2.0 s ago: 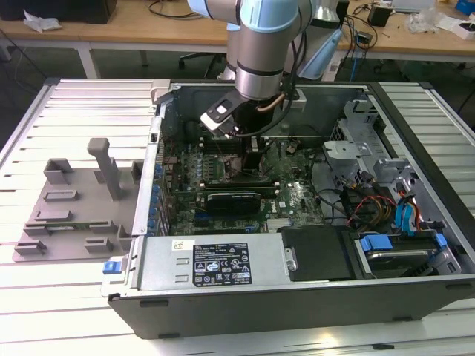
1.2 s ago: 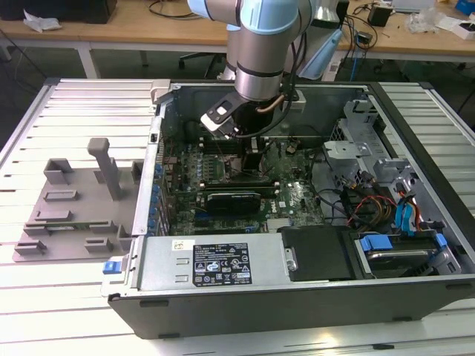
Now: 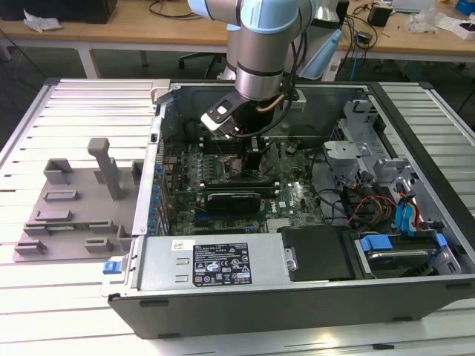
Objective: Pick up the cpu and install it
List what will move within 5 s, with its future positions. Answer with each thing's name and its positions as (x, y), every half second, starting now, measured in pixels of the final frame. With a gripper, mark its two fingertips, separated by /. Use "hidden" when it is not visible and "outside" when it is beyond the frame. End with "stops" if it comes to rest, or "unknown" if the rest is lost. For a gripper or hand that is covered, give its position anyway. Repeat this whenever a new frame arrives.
gripper: (245, 177)/(242, 161) (245, 177)/(242, 160) (245, 176)/(242, 162) (245, 175)/(242, 161) (244, 175)/(241, 161) (244, 176)/(240, 161) (244, 176)/(240, 162) (244, 176)/(240, 162) (244, 177)/(240, 160) (244, 171)/(241, 157) (243, 168)/(241, 162)

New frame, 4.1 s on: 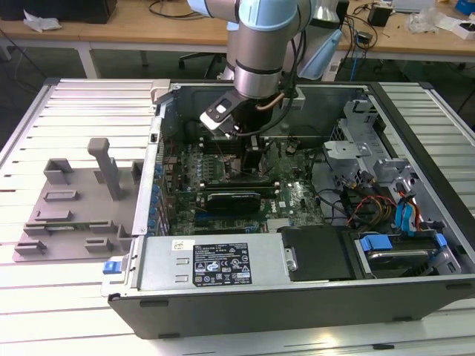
gripper: (244, 175)/(240, 159) (244, 171)/(241, 157) (243, 167)/(242, 163) (243, 161)/(243, 160) (244, 147)/(244, 147) (245, 138)/(245, 138) (245, 138)/(245, 138) (245, 138)/(245, 138) (248, 138)/(248, 138) (258, 138)/(258, 138) (269, 138)/(269, 137)

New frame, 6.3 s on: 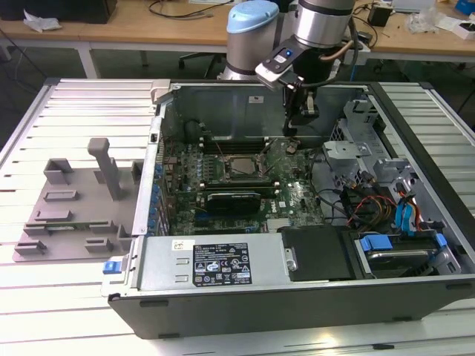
gripper: (286, 137)/(286, 137) (292, 137)/(292, 137) (301, 137)/(301, 137) (307, 137)/(307, 137) (312, 137)/(312, 136) (317, 137)/(317, 136) (325, 136)/(324, 136) (330, 136)/(330, 136) (328, 138)/(328, 138) (316, 141)/(316, 141) (306, 145)/(306, 145)

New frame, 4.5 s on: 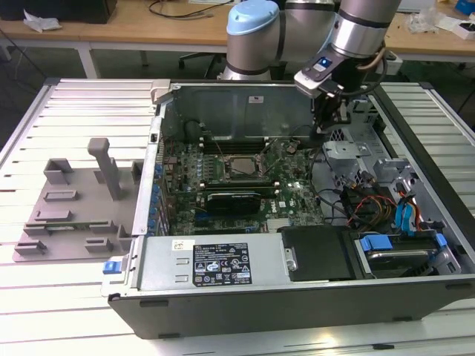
metal CPU socket load plate: (270, 157) (270, 157) (270, 157) (268, 156) (265, 155) (263, 154) (262, 154) (261, 154) (257, 155) (243, 166) (243, 166)
gripper: (316, 141)/(316, 141) (306, 145)/(306, 145) (293, 149)/(293, 149) (282, 150)/(282, 150) (276, 150)/(276, 150) (275, 150)/(275, 150) (274, 150)/(274, 150) (271, 150)/(271, 150) (269, 150)/(269, 150) stops

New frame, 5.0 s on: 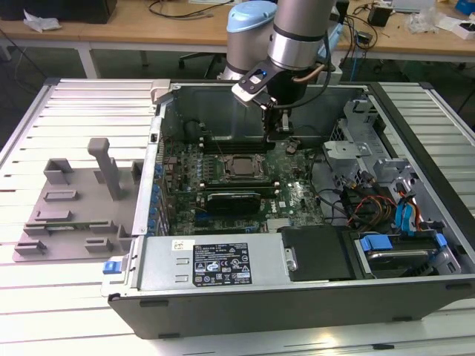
gripper: (266, 150)/(266, 150) (265, 150)/(265, 150) (264, 151)/(264, 150) (263, 151)/(263, 150) (262, 151)/(261, 151) (261, 151)/(261, 151) (257, 151)/(257, 151) (253, 152)/(253, 152) (250, 153)/(250, 153) (247, 155)/(247, 155) (245, 159)/(245, 158)

